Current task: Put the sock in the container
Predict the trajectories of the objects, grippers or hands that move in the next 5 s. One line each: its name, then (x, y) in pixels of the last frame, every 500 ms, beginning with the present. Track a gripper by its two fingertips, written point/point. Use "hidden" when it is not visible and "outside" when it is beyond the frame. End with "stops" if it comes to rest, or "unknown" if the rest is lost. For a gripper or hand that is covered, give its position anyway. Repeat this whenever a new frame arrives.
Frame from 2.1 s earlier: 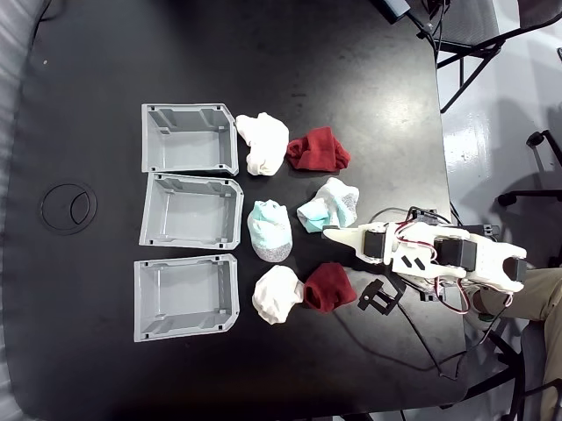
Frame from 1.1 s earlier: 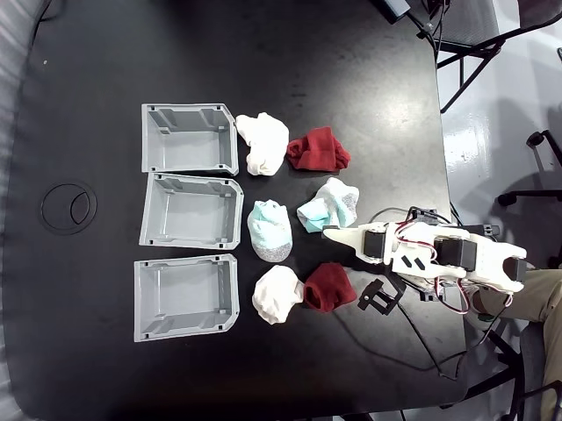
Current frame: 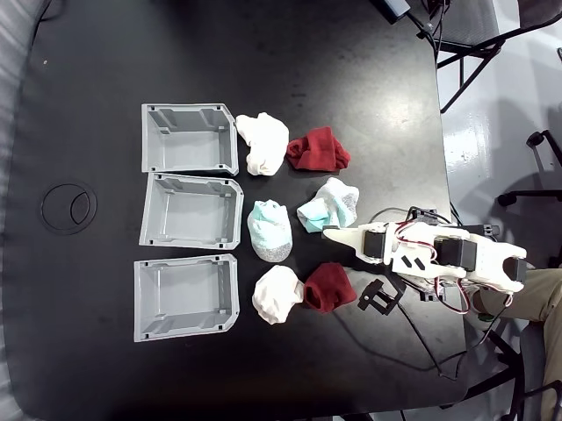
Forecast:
gripper: (318, 234)/(318, 234) (319, 234)/(319, 234) (327, 233)/(327, 233) (330, 250)/(330, 250) (319, 249)/(319, 248) (309, 264)/(309, 264) (326, 297)/(326, 297) (315, 294)/(315, 294) (311, 299)/(308, 297) (322, 305)/(293, 294) (327, 301)/(293, 287)

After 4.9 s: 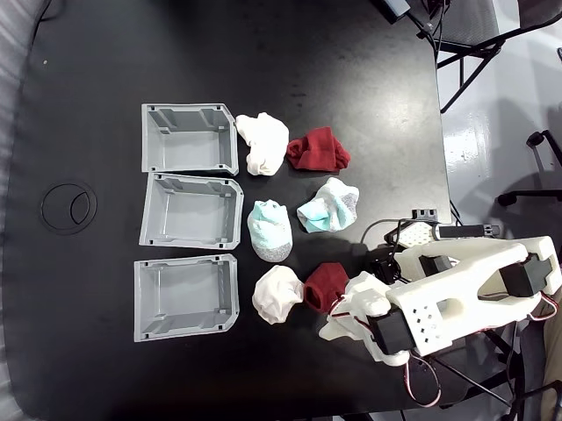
dark red sock: (329, 287) (328, 287) (328, 284) (326, 276) (298, 273) (233, 284) (202, 289) stops
gripper: (325, 303)/(291, 290) (321, 291)/(289, 277) (321, 290)/(295, 278) (321, 290)/(319, 289) (282, 291)/(280, 289) (215, 307)/(213, 305) (178, 310)/(176, 308) (183, 310)/(180, 308) (173, 315)/(157, 300) (191, 311)/(177, 298) (226, 347)/(226, 347)

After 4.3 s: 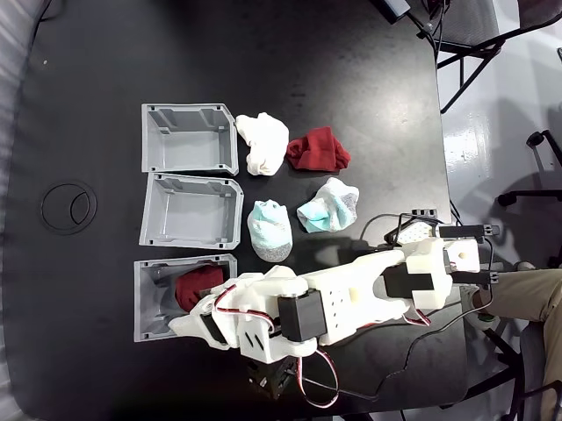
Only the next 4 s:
gripper: (171, 317)/(154, 301) (210, 315)/(209, 315) (276, 369)/(276, 369) (363, 267)/(363, 267) (397, 251)/(397, 251) (354, 248)/(354, 247) (315, 244)/(315, 244) stops

